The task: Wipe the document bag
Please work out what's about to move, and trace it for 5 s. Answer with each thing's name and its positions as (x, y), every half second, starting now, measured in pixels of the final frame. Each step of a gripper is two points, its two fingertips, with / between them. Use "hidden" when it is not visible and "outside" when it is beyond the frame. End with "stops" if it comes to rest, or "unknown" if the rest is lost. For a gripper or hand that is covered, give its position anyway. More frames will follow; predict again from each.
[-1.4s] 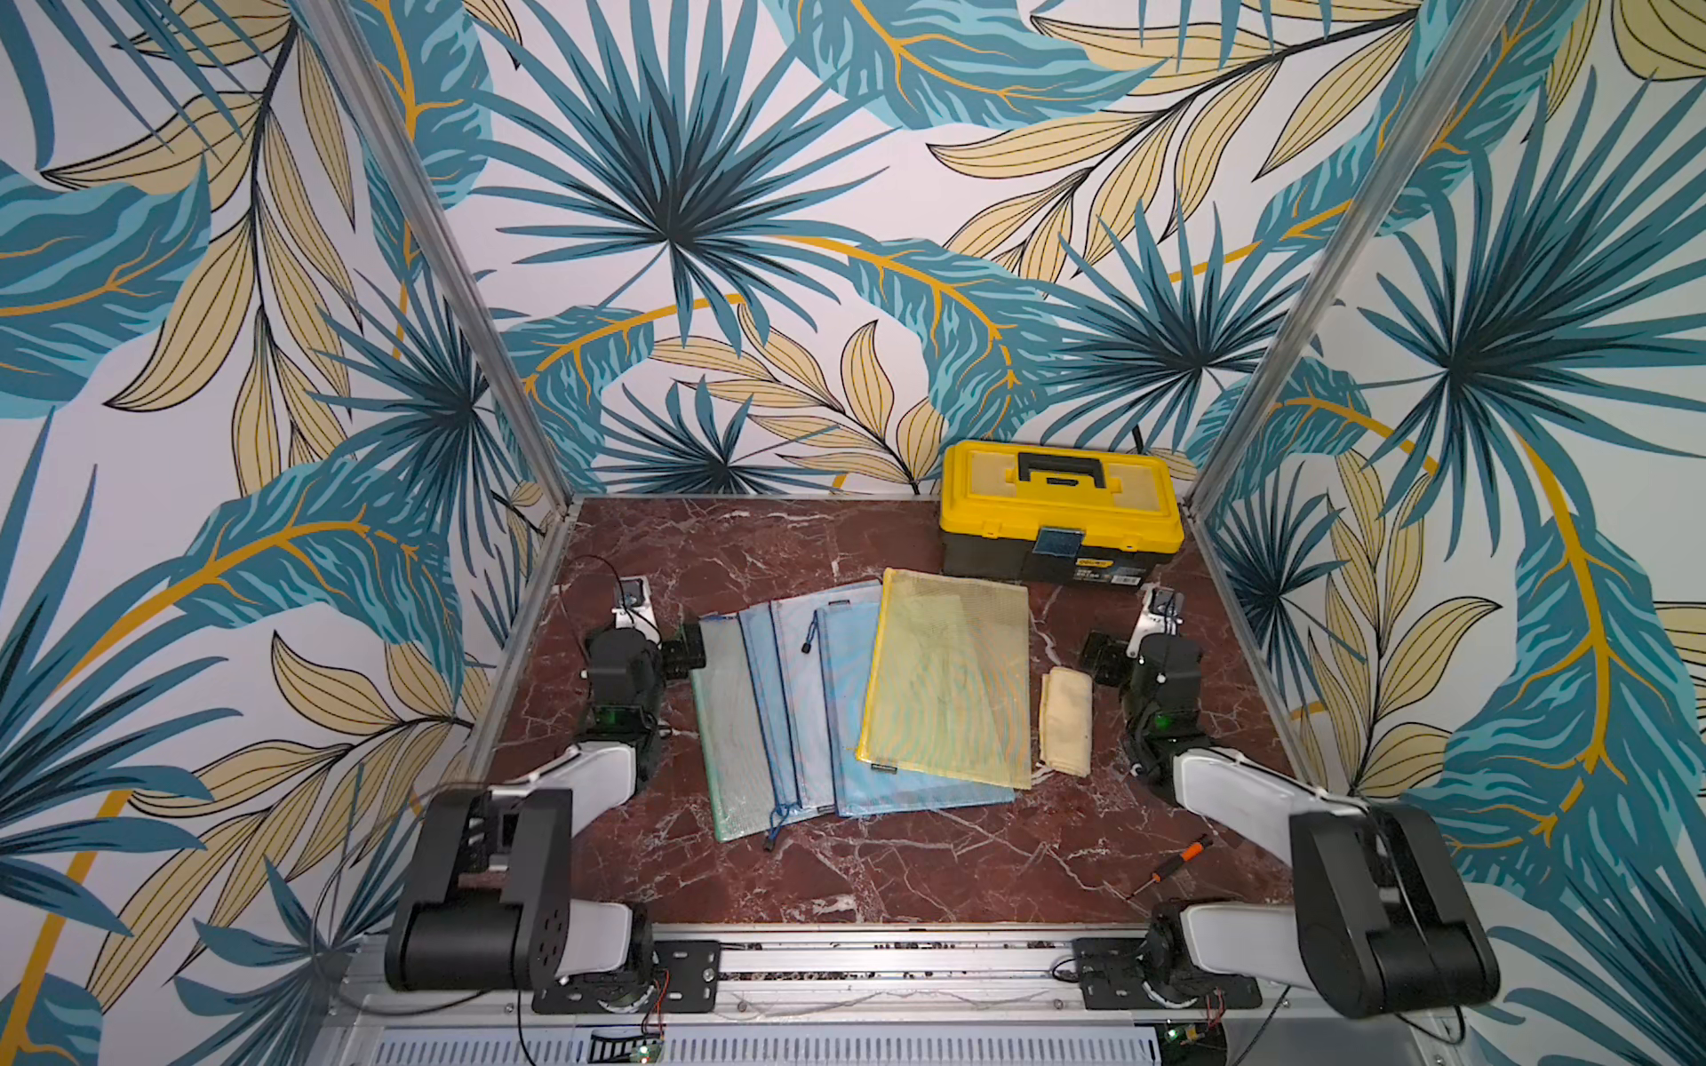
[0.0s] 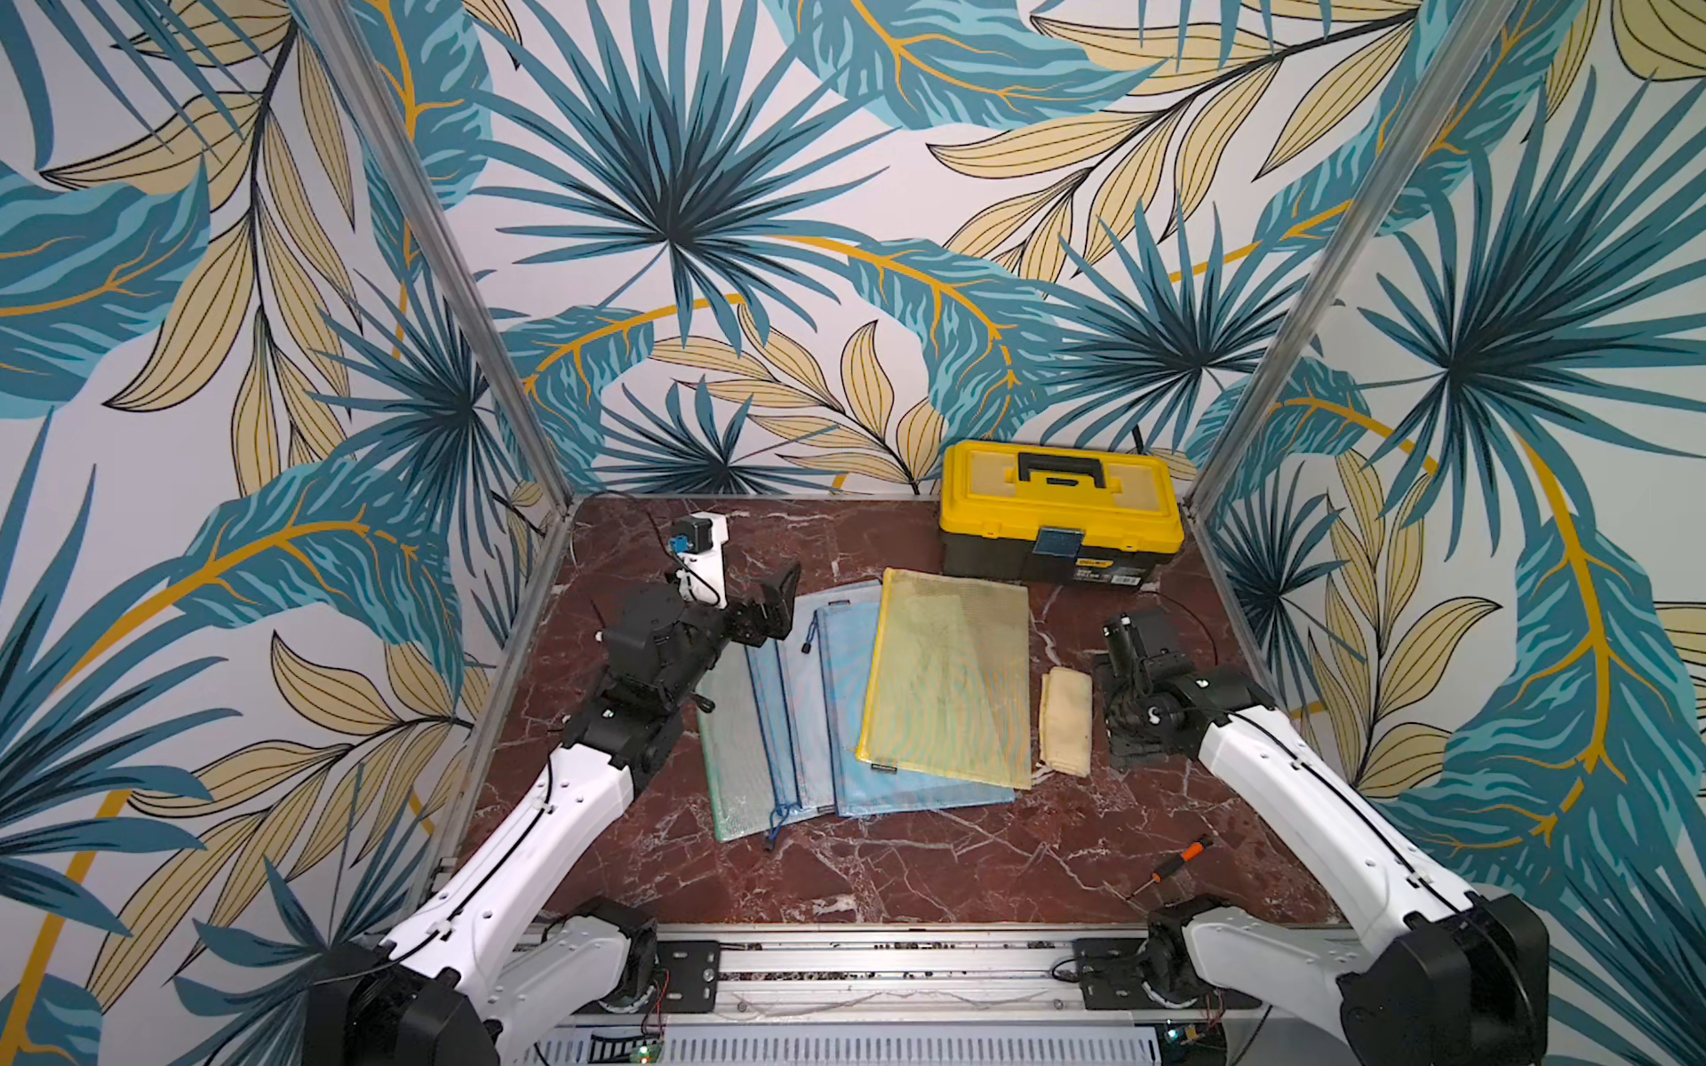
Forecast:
beige wiping cloth: (1066, 722) (1066, 722) (1066, 722) (1061, 714) (1062, 675) (1069, 618) (1028, 644) (1013, 657) (1006, 665) stops
robot's left gripper: (731, 553)/(797, 565) (763, 570)/(826, 584) (768, 574)/(830, 588) (769, 575)/(830, 588) (771, 576)/(831, 589) (822, 586)/(870, 593) (873, 630)/(913, 628) (850, 652)/(888, 646) (864, 667)/(894, 661) (871, 672)/(896, 666) (882, 678)/(893, 676)
robot's right gripper: (1107, 675)/(1120, 740) (1061, 689)/(1061, 747) (1062, 697)/(1060, 753) (1061, 720)/(1059, 753) (1072, 714)/(1072, 723) (1089, 627)/(1095, 634) (1036, 650)/(1042, 654) (1026, 661)/(1033, 665) (1021, 664)/(1028, 668) stops

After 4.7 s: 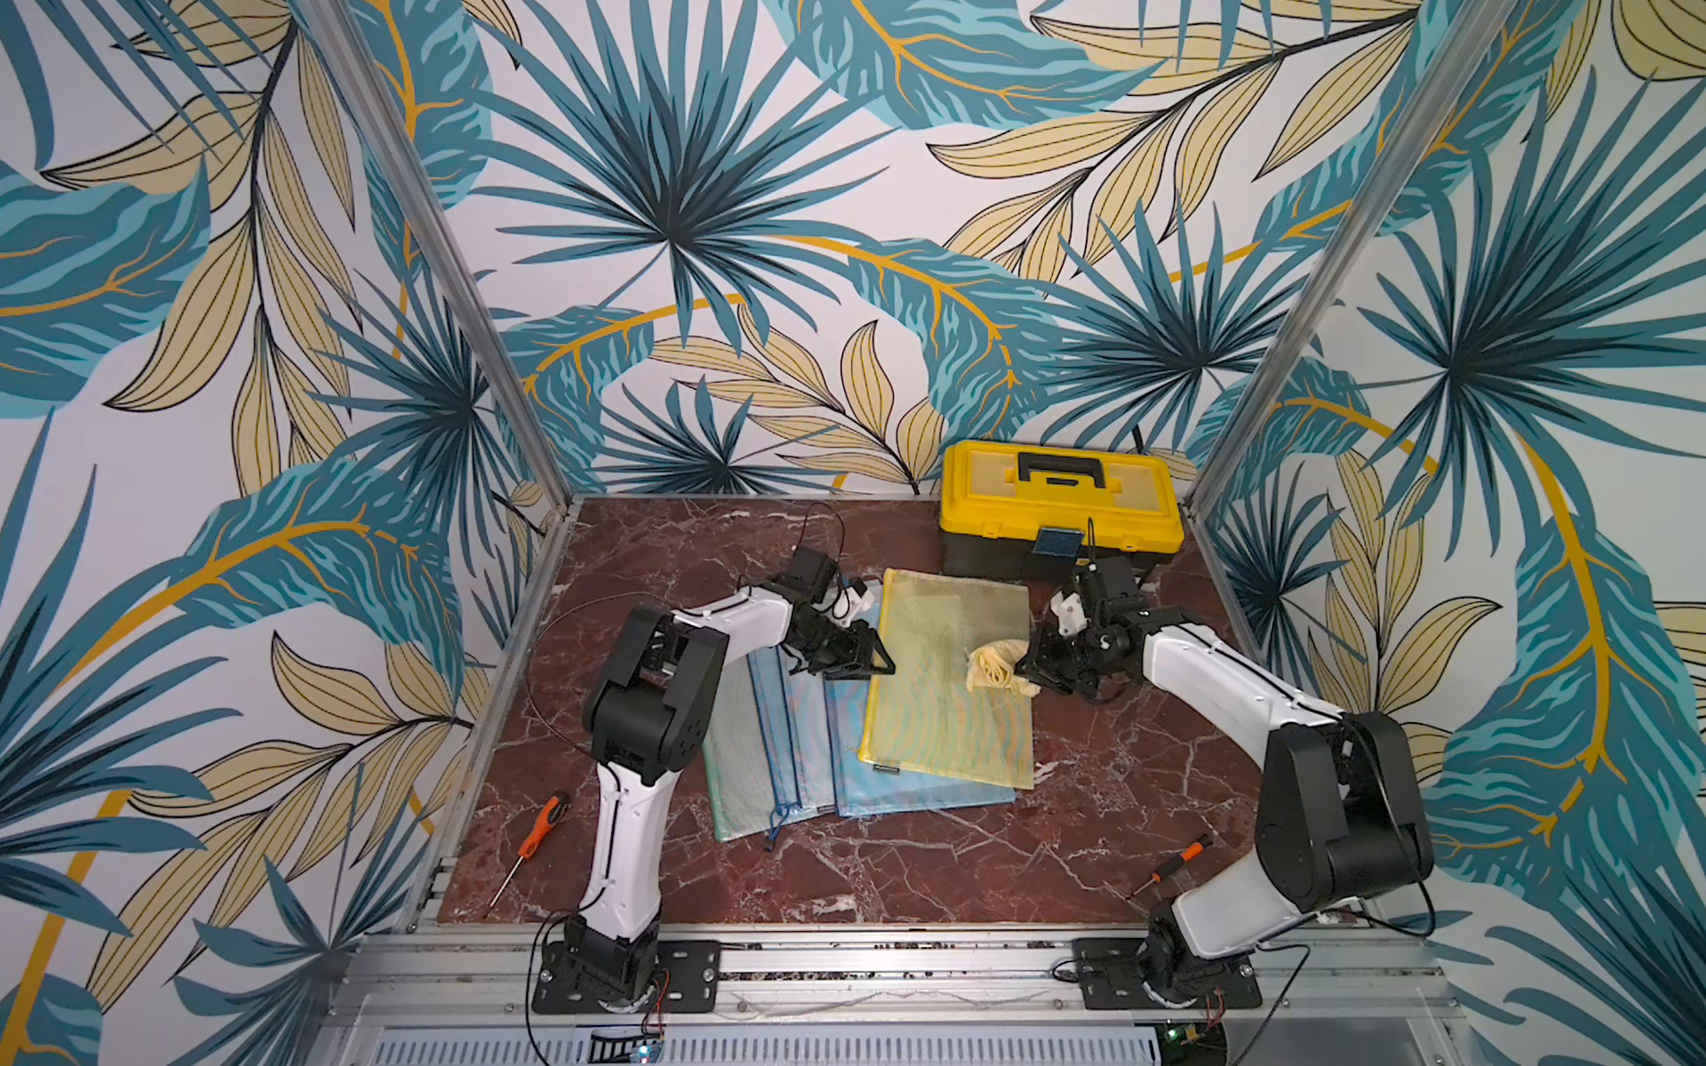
yellow mesh document bag: (949, 677) (966, 689) (984, 701) (985, 722) (986, 744) (986, 745) (983, 751) (985, 748) (994, 733) (1003, 717) (1006, 720)
beige wiping cloth: (1002, 669) (1000, 676) (997, 682) (1013, 680) (1029, 677) (942, 651) (963, 657) (973, 664) (966, 672) (958, 681) (960, 691)
robot's left gripper: (875, 675)/(895, 670) (889, 682)/(896, 680) (908, 704)/(909, 704) (913, 736)/(914, 736) (908, 743)/(909, 743) (907, 744)/(908, 744) (903, 746)/(904, 746) (900, 745)/(901, 745) (903, 734)/(905, 734) (929, 719)/(931, 719) (928, 724)/(930, 723)
robot's right gripper: (1016, 670)/(1022, 673) (1012, 670)/(1018, 674) (1009, 684)/(1015, 687) (964, 682)/(971, 684) (1039, 678)/(1047, 680) (952, 648)/(959, 650) (1047, 668)/(1054, 671) (958, 662)/(965, 664) (1071, 698)/(1078, 702) (955, 680)/(962, 683) (1061, 689)/(1068, 693)

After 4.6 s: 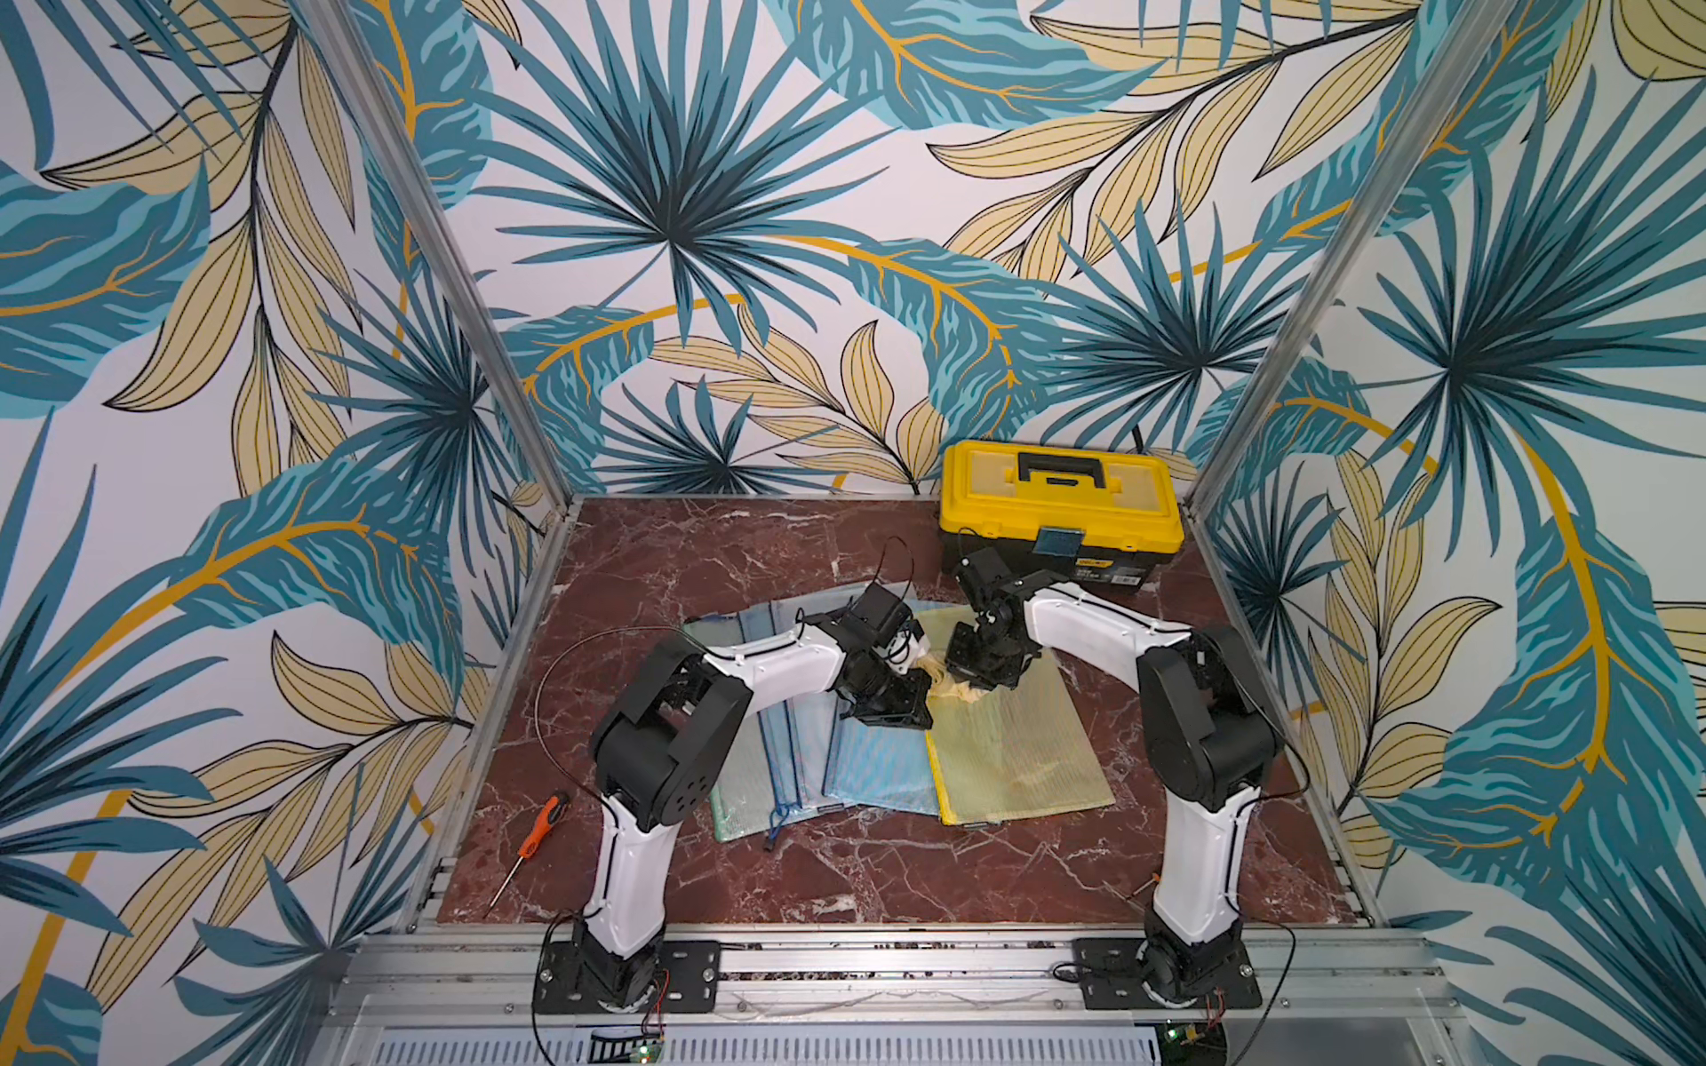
yellow mesh document bag: (1005, 714) (1006, 721) (1008, 728) (1002, 722) (1002, 705) (994, 696) (981, 694) stops
beige wiping cloth: (957, 682) (961, 693) (965, 704) (1026, 725) (1047, 729) (989, 739) (1020, 748) (984, 764) (980, 763) (961, 762) (1022, 756)
robot's left gripper: (929, 724)/(930, 723) (928, 724)/(929, 723) (928, 724)/(930, 724) (928, 719)/(929, 719) (930, 703)/(931, 703) (917, 698)/(918, 698) (910, 701)/(911, 701) stops
robot's right gripper: (960, 679)/(967, 682) (1050, 689)/(1057, 693) (978, 708)/(986, 711) (1045, 729)/(1053, 733) (1004, 730)/(1011, 734) (1006, 730)/(1014, 733) (1016, 756)/(1024, 759) (972, 759)/(980, 762) (987, 769)/(994, 773) (992, 760)/(999, 764) (1028, 761)/(1035, 765)

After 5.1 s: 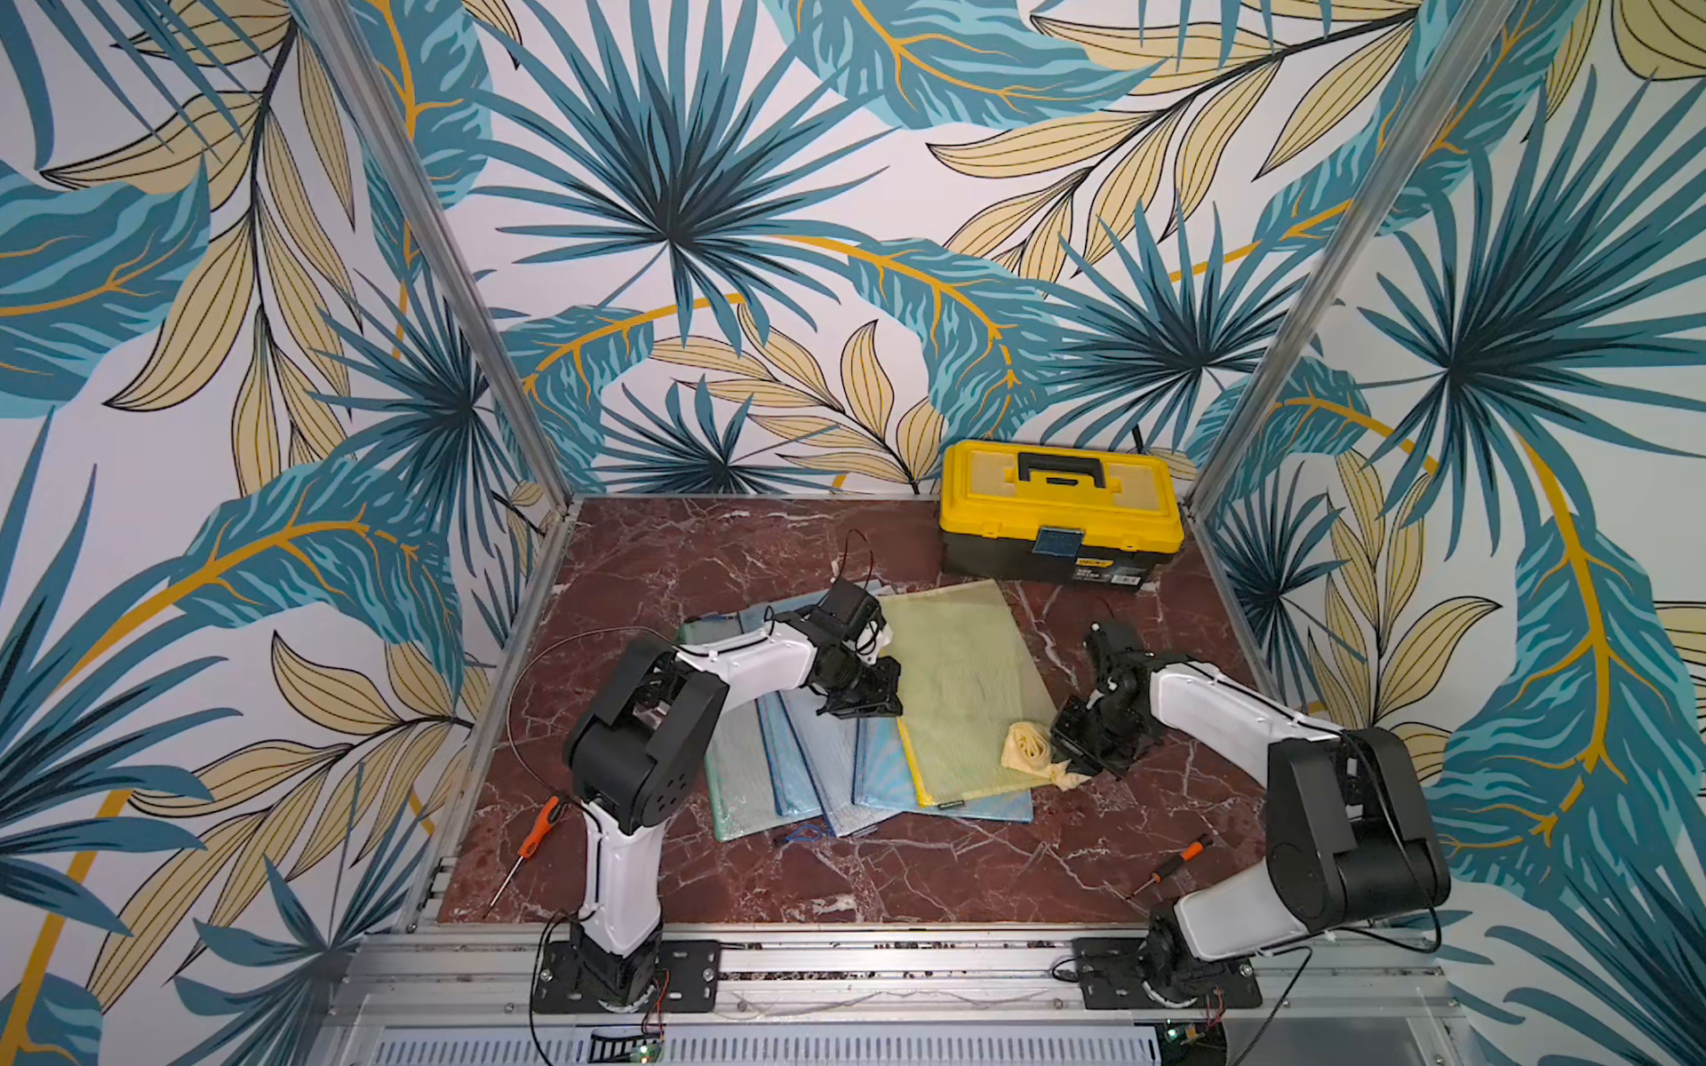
yellow mesh document bag: (970, 696) (873, 656) (796, 636) (804, 647) (859, 669) (914, 690) (912, 688) (912, 688) (912, 688) (913, 688) (927, 695)
beige wiping cloth: (1040, 754) (1051, 729) (1049, 721) (1057, 723) (1076, 725) (1096, 728) (1004, 705) (973, 707) (970, 709) (971, 707) (982, 701)
robot's left gripper: (899, 710)/(900, 710) (836, 657)/(837, 657) (764, 631)/(766, 631) (846, 655)/(847, 655) (976, 649)/(977, 649) (1020, 675)/(1063, 683) (859, 631)/(906, 626) (833, 638)/(865, 633) (828, 654)/(854, 647) (847, 668)/(860, 664) (879, 669)/(880, 669)
robot's right gripper: (1054, 762)/(1061, 767) (1075, 726)/(1082, 730) (1063, 729)/(1070, 734) (1066, 726)/(1073, 731) (1083, 728)/(1090, 733) (1118, 733)/(1126, 738) (1021, 704)/(1028, 707) (983, 712)/(990, 715) (983, 712)/(989, 714) (983, 712)/(989, 714) (1001, 689)/(1009, 692)

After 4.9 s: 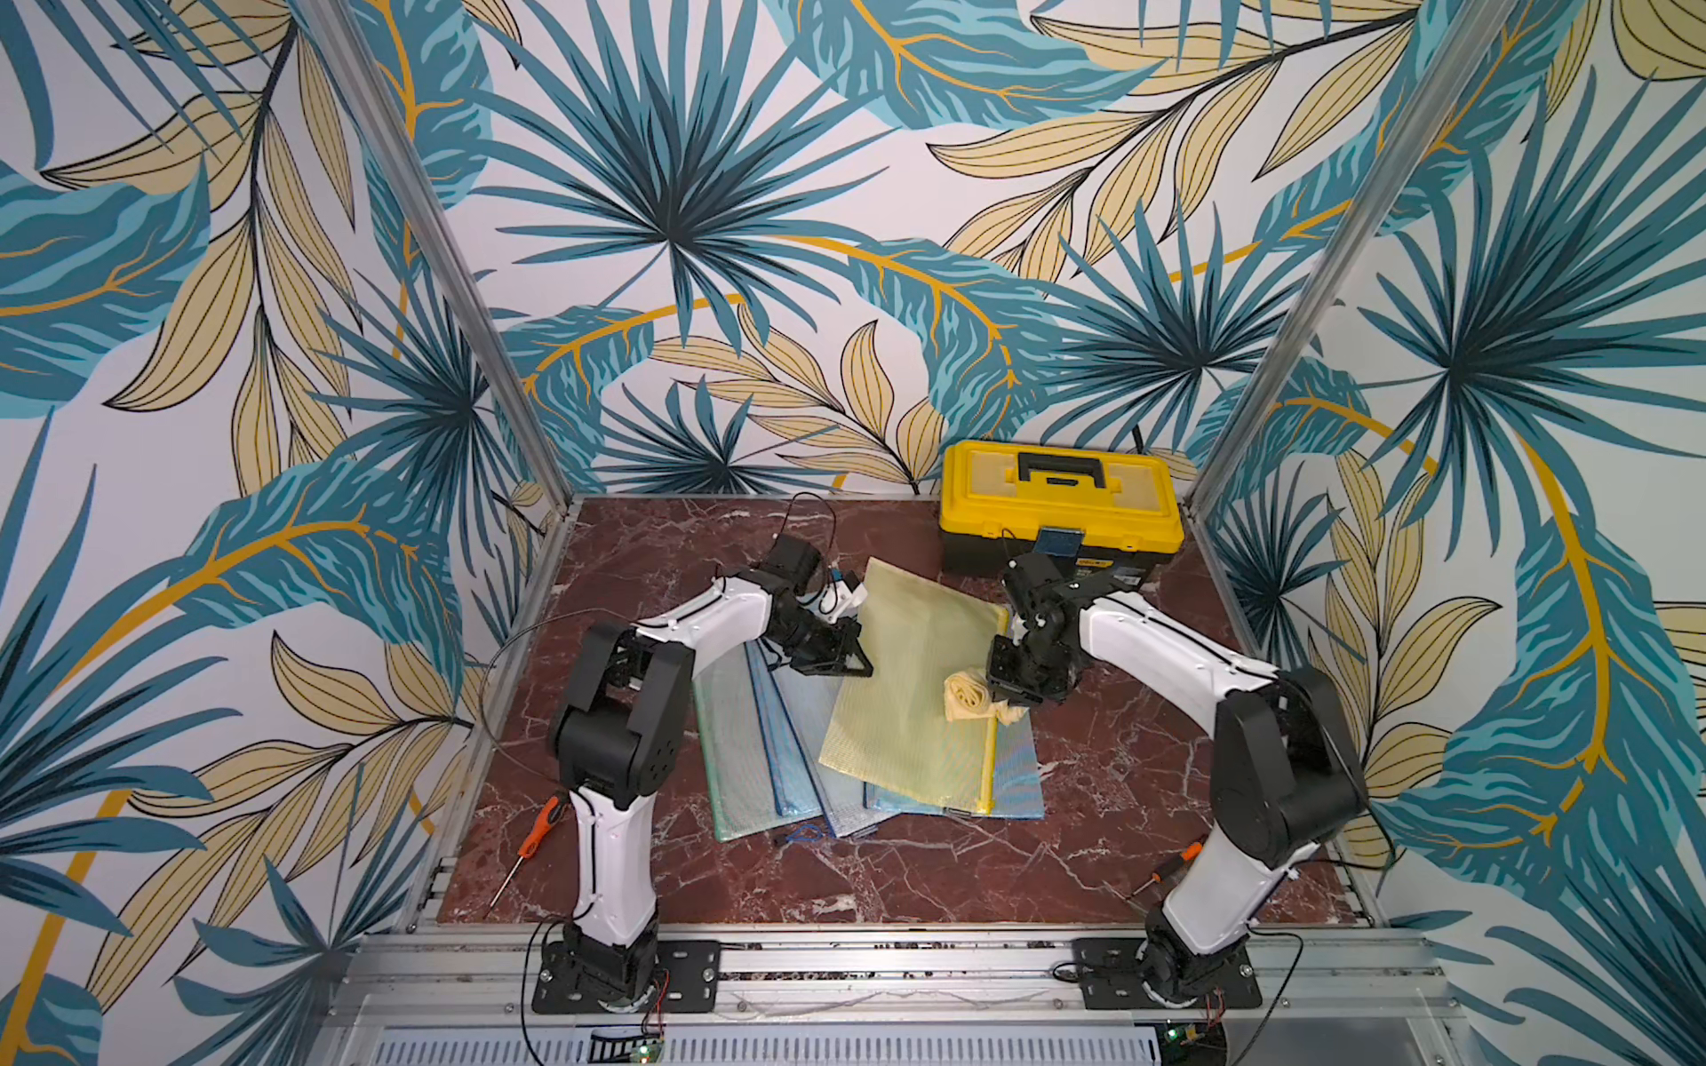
yellow mesh document bag: (922, 688) (956, 743) (978, 770) (1004, 742) (1014, 745) (1010, 751) (1006, 755) (986, 727) (946, 664) (918, 597) (891, 535)
beige wiping cloth: (978, 698) (1007, 721) (1015, 734) (977, 697) (981, 658) (981, 658) (991, 662) (1013, 670) (1035, 679) (1044, 678) (1049, 675)
robot's left gripper: (873, 672)/(873, 672) (961, 725)/(962, 726) (926, 752)/(927, 752) (943, 738)/(944, 738) (949, 746)/(950, 746) (952, 749)/(953, 750) (947, 755)/(949, 755) (947, 755)/(948, 755) (930, 704)/(931, 704) (914, 605)/(914, 605) (868, 519)/(869, 520)
robot's right gripper: (995, 698)/(1002, 701) (1047, 688)/(1056, 691) (1034, 732)/(1042, 735) (977, 697)/(984, 699) (1032, 661)/(1039, 664) (956, 639)/(963, 641) (1069, 676)/(1076, 679) (980, 682)/(987, 685) (1057, 696)/(1065, 699) (1059, 680)/(1067, 684) (1065, 679)/(1072, 682)

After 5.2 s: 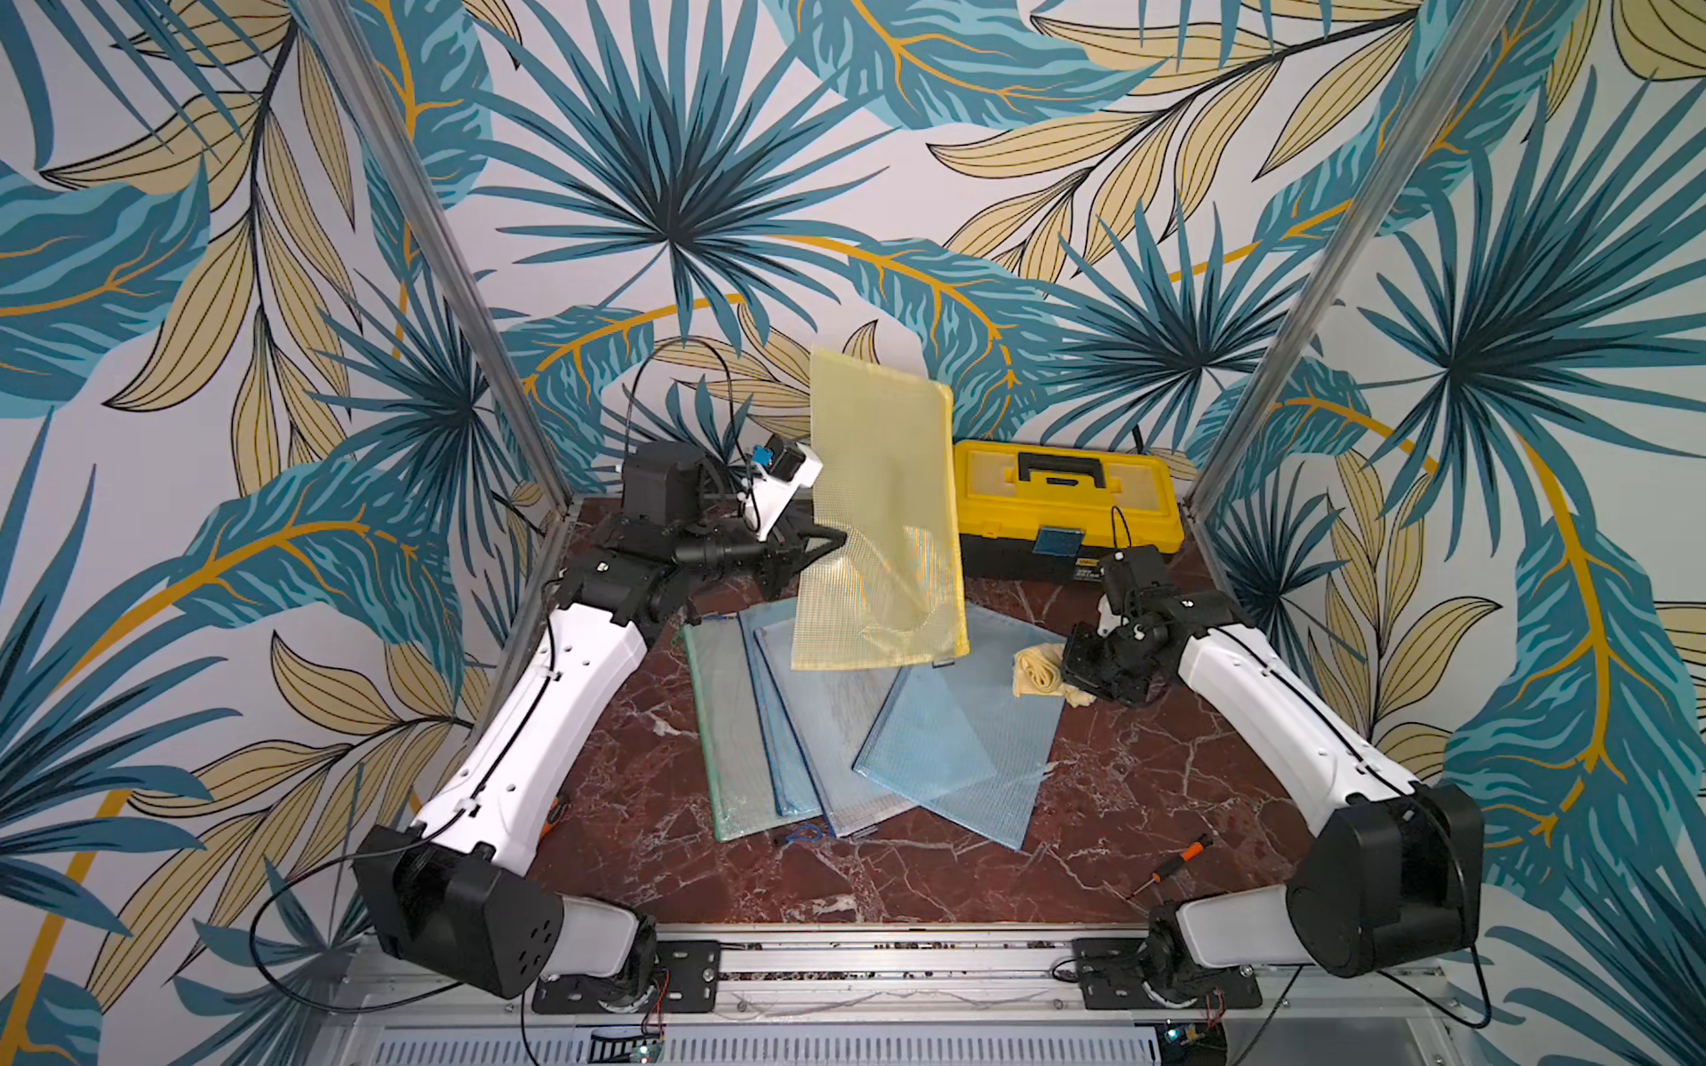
yellow mesh document bag: (882, 514) (887, 674) (916, 722) (952, 741) (954, 736) (957, 728) stops
beige wiping cloth: (1050, 674) (1044, 679) (1004, 689) (957, 701) (941, 744) (938, 736) (936, 730) (881, 745) (872, 751) (876, 758) (938, 765)
robot's left gripper: (847, 539)/(847, 539) (869, 678)/(869, 678) (882, 711)/(882, 712) (895, 730)/(899, 731) (899, 713)/(904, 713) (903, 703)/(904, 703) (899, 701)/(900, 701) stops
robot's right gripper: (1067, 677)/(1074, 681) (1064, 681)/(1071, 685) (1047, 691)/(1054, 694) (973, 698)/(981, 700) (961, 739)/(968, 740) (957, 729)/(964, 730) (948, 732)/(955, 734) (889, 742)/(897, 742) (945, 733)/(951, 735) (879, 751)/(886, 752) (970, 773)/(978, 775)

